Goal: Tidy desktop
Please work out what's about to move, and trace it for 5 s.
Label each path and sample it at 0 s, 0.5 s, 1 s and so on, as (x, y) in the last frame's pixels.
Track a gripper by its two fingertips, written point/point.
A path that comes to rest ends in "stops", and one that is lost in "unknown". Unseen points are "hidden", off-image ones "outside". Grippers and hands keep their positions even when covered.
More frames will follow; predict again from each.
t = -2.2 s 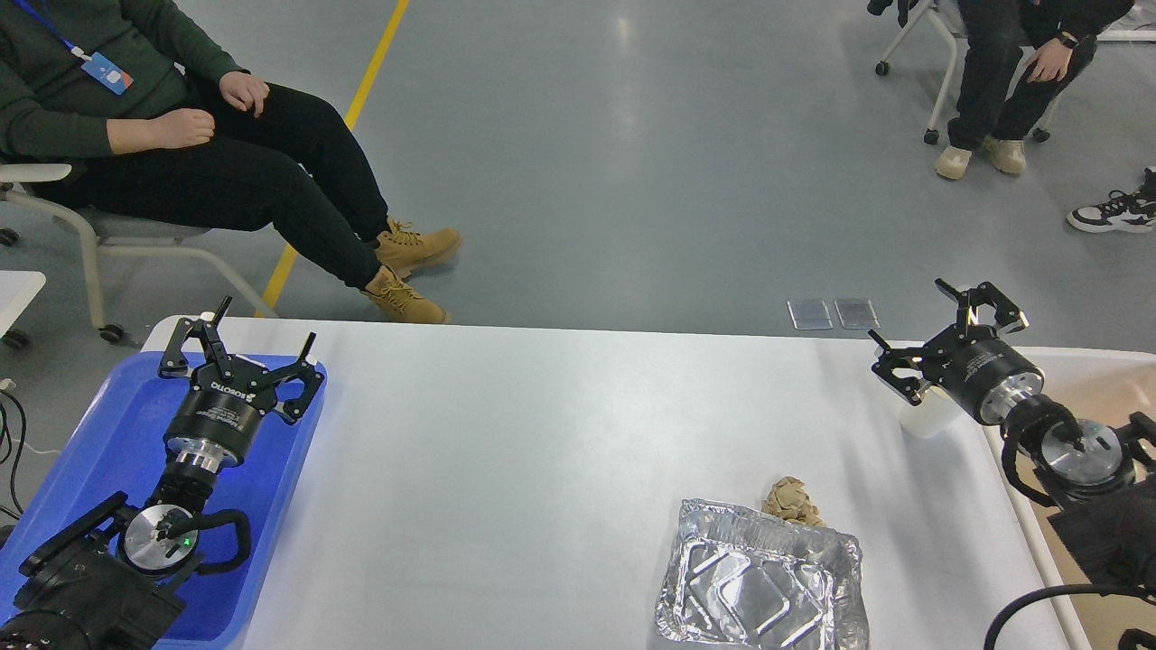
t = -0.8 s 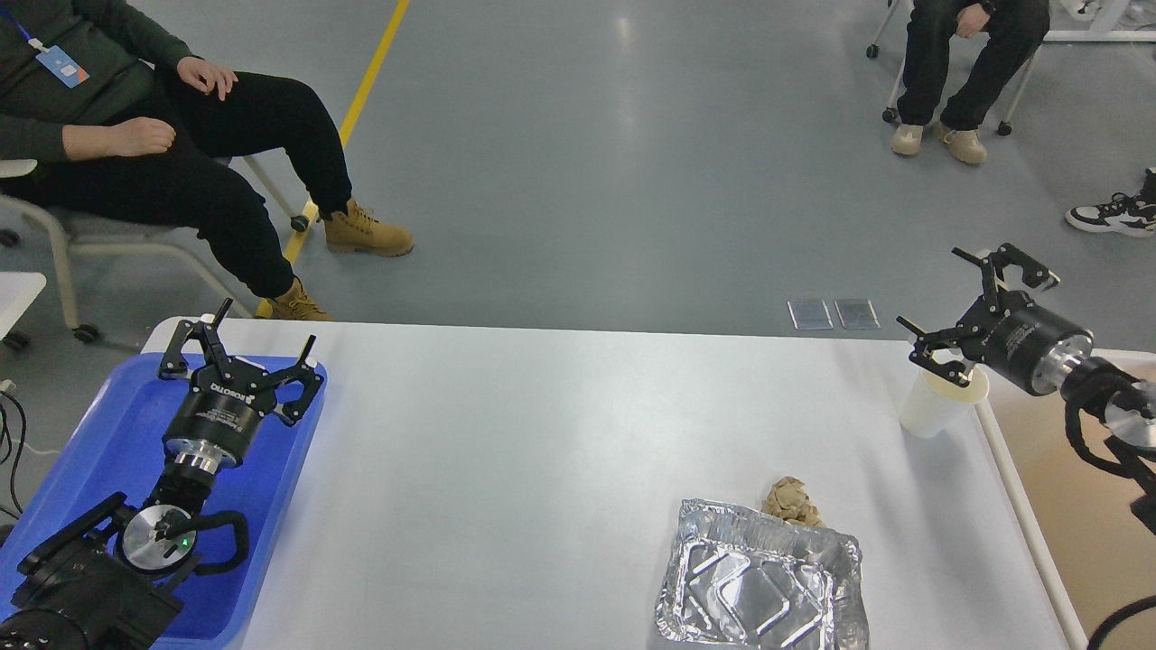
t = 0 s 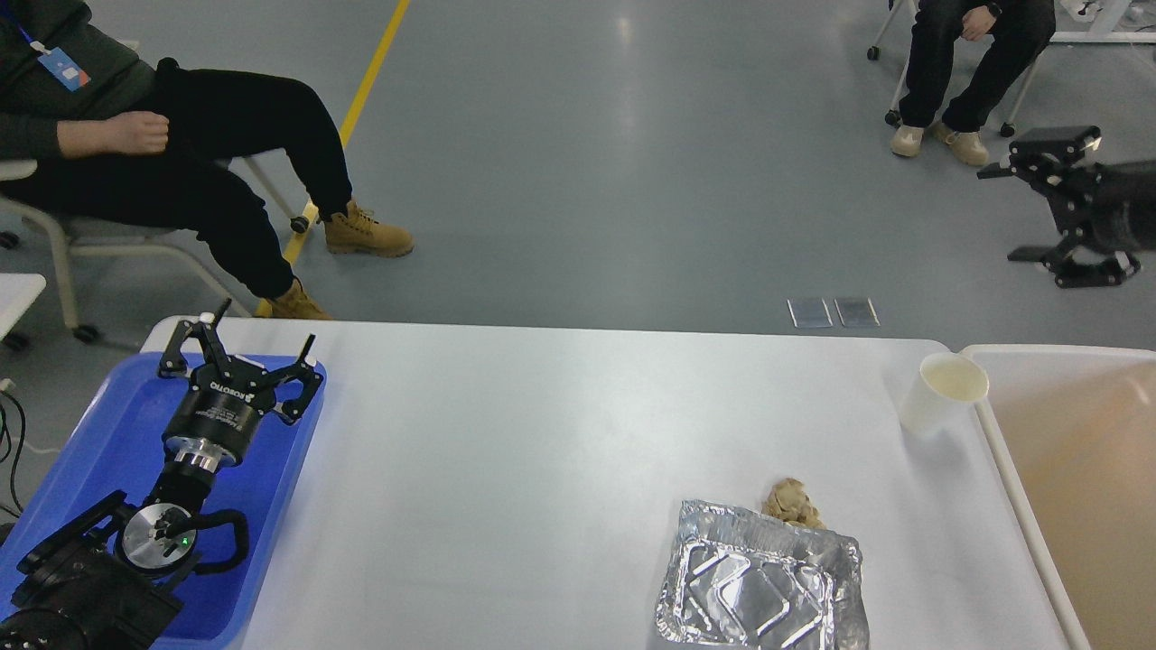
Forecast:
robot's right gripper: (993, 161)/(1011, 240) (945, 202)/(1024, 245) (931, 291)/(1031, 289) (937, 313)/(1039, 295) (970, 308)/(1073, 288) (1010, 328)/(1105, 322) (972, 348)/(1050, 364) (961, 352)/(1034, 373) (960, 362)/(1014, 378) (963, 378)/(997, 387) (969, 386)/(969, 386)

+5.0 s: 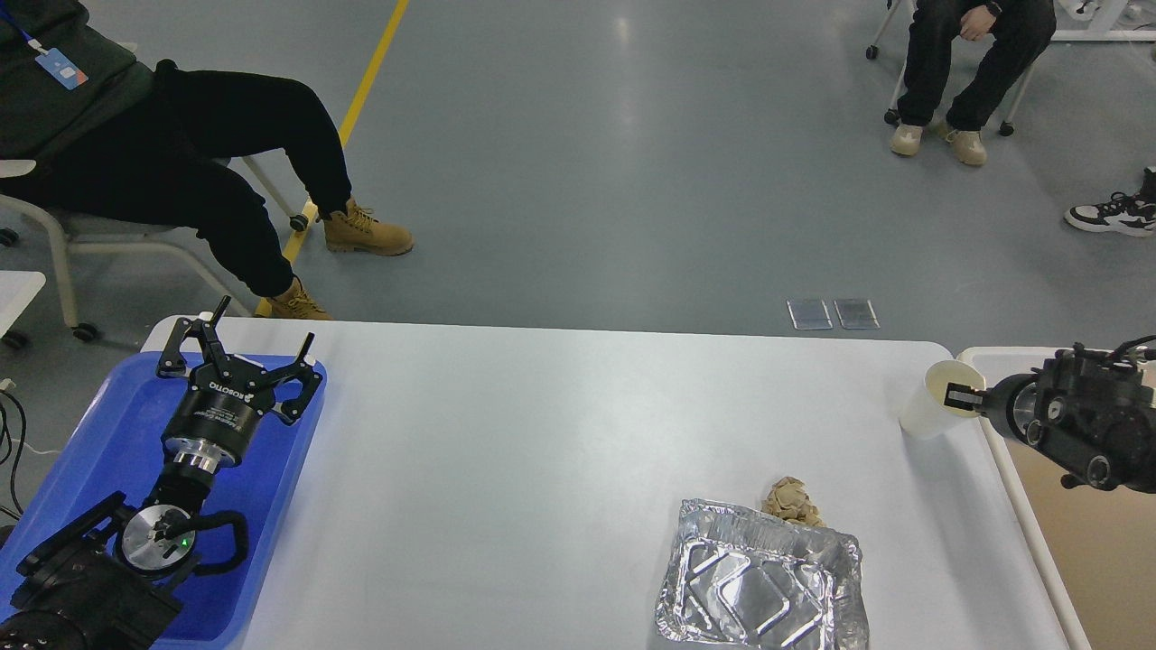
white paper cup: (941, 397) (948, 374) (968, 332) hidden hidden hidden hidden (1132, 491) (1078, 547) hidden hidden
robot's right gripper: (970, 386)/(970, 386) (964, 377)/(964, 377) (1002, 303)/(1002, 303) (1110, 150)/(1110, 150) outside outside outside outside outside/(1135, 585) outside/(1141, 531) outside

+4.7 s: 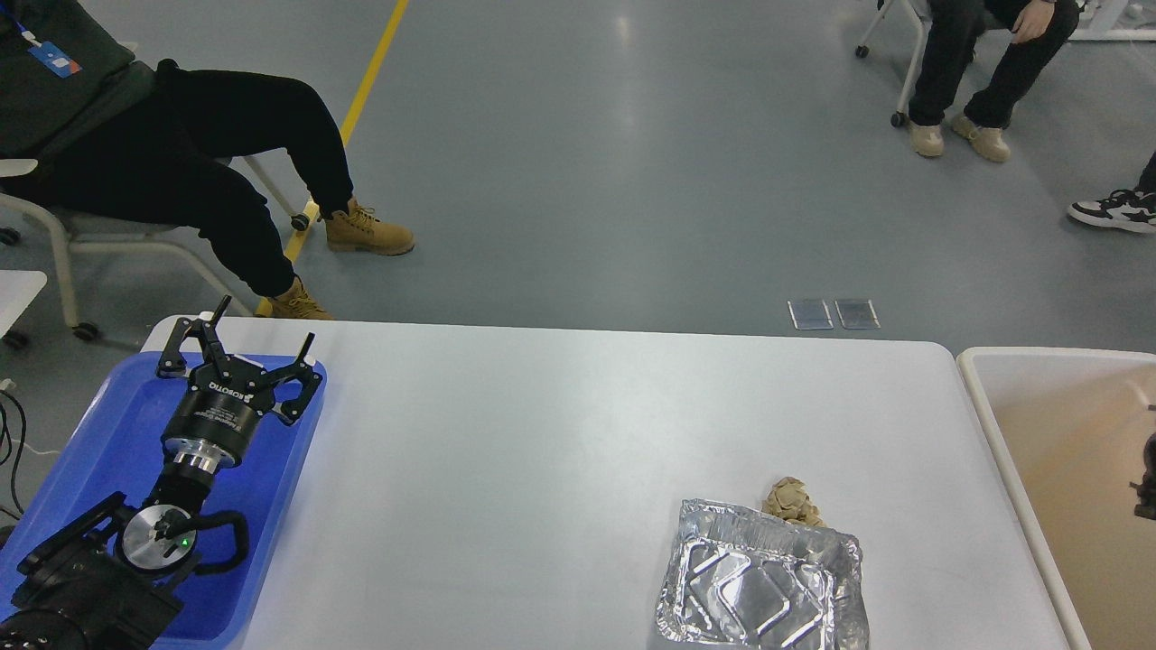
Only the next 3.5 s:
robot's right gripper: outside outside (1130, 198)/outside (997, 184)/(1076, 226) (902, 231)/(990, 255) (846, 301)/(945, 296) (790, 369)/(891, 351) (803, 383)/(904, 367)

